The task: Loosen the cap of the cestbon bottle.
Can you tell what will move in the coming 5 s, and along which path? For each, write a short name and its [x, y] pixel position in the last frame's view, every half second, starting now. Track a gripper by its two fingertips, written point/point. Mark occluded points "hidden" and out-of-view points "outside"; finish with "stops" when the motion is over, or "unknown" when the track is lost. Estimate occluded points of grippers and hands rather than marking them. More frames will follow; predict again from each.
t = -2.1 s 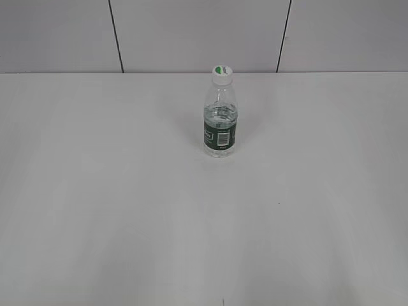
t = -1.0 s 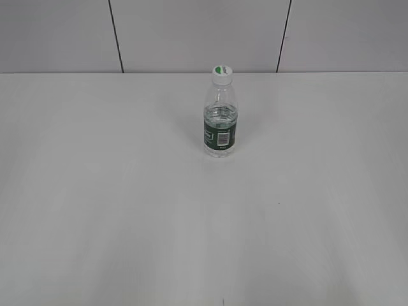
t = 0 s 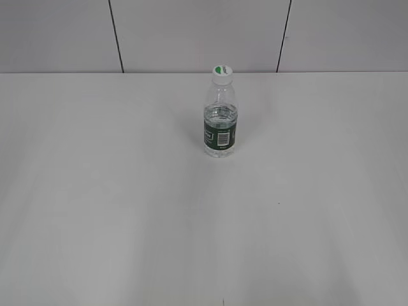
robot's left gripper: outside outside outside [31, 31]/[60, 36] [42, 54]/[69, 59] [68, 84]/[87, 93] [122, 102]/[134, 119] [165, 109]/[178, 124] [189, 115]/[203, 130] [188, 120]/[205, 133] [190, 118]/[210, 133]

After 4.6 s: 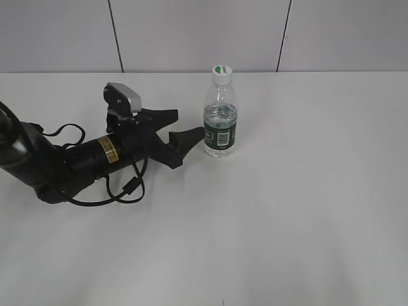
clear water bottle with green label and white cap: [221, 115] [221, 115] [221, 115] [221, 115] [221, 115] [221, 115] [220, 114] [218, 114] [216, 123] [220, 155] [226, 158]
robot's left gripper: [185, 117]/[203, 129] [192, 119]/[211, 134] [205, 117]/[224, 133] [209, 117]/[229, 132] [221, 118]/[240, 133] [225, 115]/[244, 129] [228, 116]/[244, 128] [231, 118]/[243, 129] [226, 130]/[237, 144] [234, 160]/[242, 177] [238, 162]/[247, 179]

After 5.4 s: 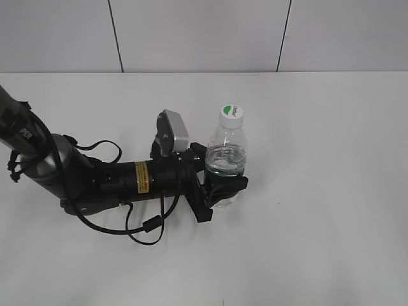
robot's right gripper: outside outside outside outside outside [371, 39]/outside [337, 70]/[373, 68] [266, 86]/[304, 88] [227, 93]/[265, 95] [217, 105]/[255, 106] [212, 105]/[250, 105]

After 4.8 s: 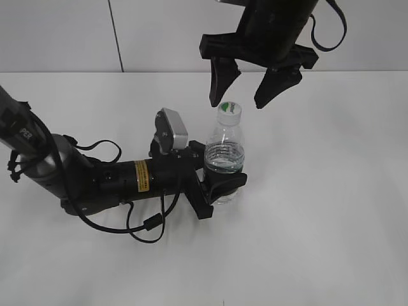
robot's right gripper: [215, 103]/[253, 104] [209, 108]/[247, 107] [209, 111]/[246, 110] [209, 111]/[246, 110] [209, 111]/[246, 109] [209, 116]/[245, 114] [218, 115]/[237, 114] [217, 117]/[234, 113] [218, 119]/[229, 111] [220, 122]/[222, 109] [224, 123]/[218, 108]

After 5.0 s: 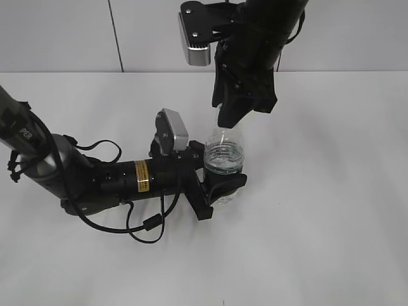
robot's right gripper: [225, 123]/[218, 108] [225, 123]/[219, 108] [221, 129]/[224, 103] [212, 103]/[238, 88] [215, 94]/[253, 94] [211, 103]/[250, 103] [210, 108]/[248, 107] [208, 110]/[245, 109] [208, 111]/[245, 109] [208, 111]/[245, 109] [206, 117]/[242, 115]

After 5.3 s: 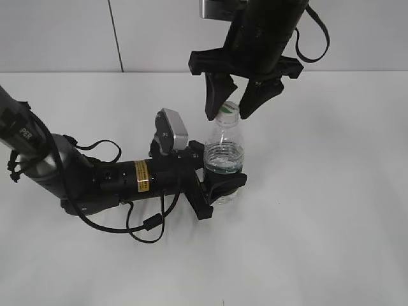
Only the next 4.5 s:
robot's right gripper: [210, 117]/[238, 115] [216, 117]/[234, 114] [217, 121]/[228, 112] [221, 124]/[222, 110] [228, 124]/[223, 109] [227, 124]/[224, 108] [220, 129]/[225, 103] [209, 101]/[235, 87] [206, 92]/[244, 91] [213, 102]/[252, 102]

